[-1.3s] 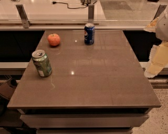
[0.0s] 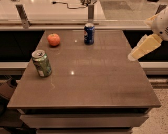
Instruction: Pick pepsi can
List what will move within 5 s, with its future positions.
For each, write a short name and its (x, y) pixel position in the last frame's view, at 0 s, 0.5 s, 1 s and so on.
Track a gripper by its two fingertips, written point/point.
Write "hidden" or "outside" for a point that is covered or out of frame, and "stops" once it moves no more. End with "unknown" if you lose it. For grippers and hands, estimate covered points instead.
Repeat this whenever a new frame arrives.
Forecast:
robot gripper with yellow fingers: (130, 58)/(145, 22) (117, 53)/(135, 22) (108, 50)/(127, 25) (105, 49)/(124, 25) (99, 47)/(118, 24) (93, 43)/(112, 23) (90, 41)/(109, 23) (89, 39)/(107, 24) (87, 38)/(105, 25) (83, 38)/(100, 25) (81, 37)/(95, 27)

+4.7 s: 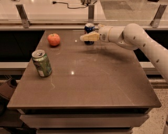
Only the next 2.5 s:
blue Pepsi can: (90, 34) (89, 34) (87, 35) (86, 35) (86, 33) (87, 30)
robot gripper with yellow fingers: (81, 38)/(99, 26) (81, 36)/(93, 27) (82, 34)/(88, 29) (82, 34)/(87, 29) (82, 32)/(87, 27) (82, 29)/(88, 24)

